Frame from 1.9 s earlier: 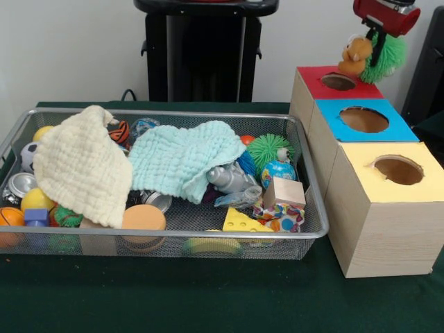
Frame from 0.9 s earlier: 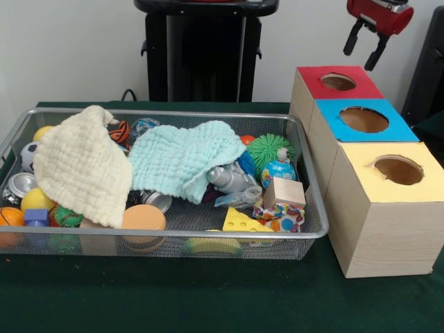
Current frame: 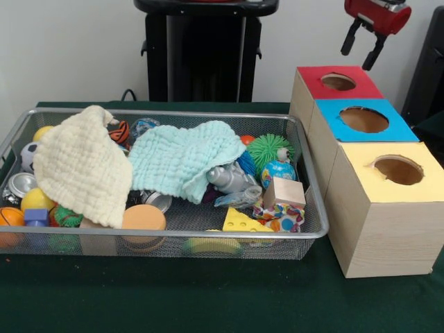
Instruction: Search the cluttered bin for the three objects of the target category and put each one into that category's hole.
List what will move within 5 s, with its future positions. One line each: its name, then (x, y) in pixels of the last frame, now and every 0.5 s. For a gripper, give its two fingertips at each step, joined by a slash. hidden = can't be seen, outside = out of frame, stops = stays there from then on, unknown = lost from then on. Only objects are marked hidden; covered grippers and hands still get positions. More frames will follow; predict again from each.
gripper: (362, 65)/(345, 54) (346, 69)/(329, 57) (309, 78)/(295, 65) (280, 93)/(267, 79) (257, 121)/(243, 106) (230, 137)/(217, 119) (205, 154)/(190, 136) (197, 181)/(181, 162) (190, 197)/(175, 178) (184, 207)/(167, 189) (175, 214)/(158, 196)

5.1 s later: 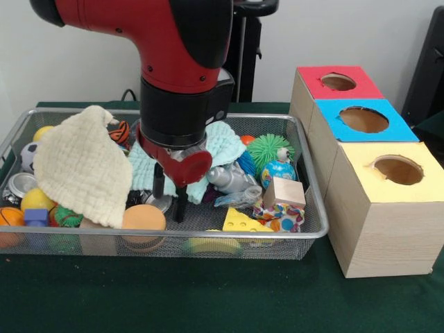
gripper: (169, 216)/(153, 198) (158, 217)/(141, 199) (161, 222)/(144, 205) (168, 231)/(151, 215) (169, 233)/(152, 217) (167, 235)/(150, 219) (168, 236)/(151, 220) (168, 236)/(151, 220) (170, 232)/(152, 216) (173, 207)/(155, 190) (177, 193)/(159, 175)

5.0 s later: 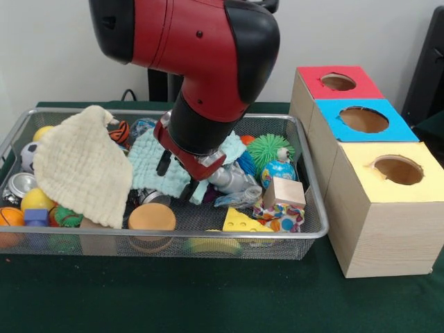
toy hamburger: (151, 228) (151, 228) (151, 228) (151, 228) (153, 228) (149, 227) (140, 227) (132, 226) (132, 225) (142, 227) (144, 227)
wooden cube: (99, 234) (99, 234) (99, 234) (99, 234) (99, 234) (98, 234) (94, 233) (88, 232) (88, 232) (96, 233) (99, 234)
gripper: (177, 193)/(159, 175) (175, 201)/(156, 182) (168, 212)/(149, 192) (172, 222)/(153, 203) (177, 226)/(159, 207) (176, 225)/(157, 207) (159, 223)/(141, 203) (144, 220)/(132, 208) (141, 214)/(141, 214) (141, 212)/(141, 212) (148, 178)/(148, 178)

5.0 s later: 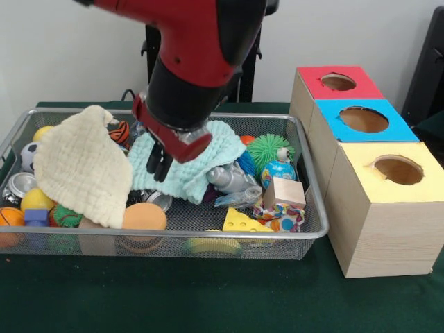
gripper: (148, 175)/(148, 175) (154, 152)/(154, 152) (175, 174)/(155, 154) (177, 180)/(157, 160) (176, 191)/(156, 172) (180, 215)/(162, 197) (184, 227)/(165, 209) (168, 214)/(148, 195) (142, 202)/(119, 184) (150, 203)/(127, 185) (166, 207)/(143, 190)

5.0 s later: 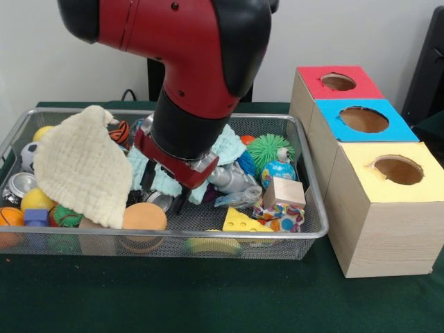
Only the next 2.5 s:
gripper: (166, 207)/(142, 190) (171, 213)/(149, 197) (174, 217)/(153, 201) (169, 217)/(148, 201) (146, 210)/(125, 194) (138, 204)/(117, 187)

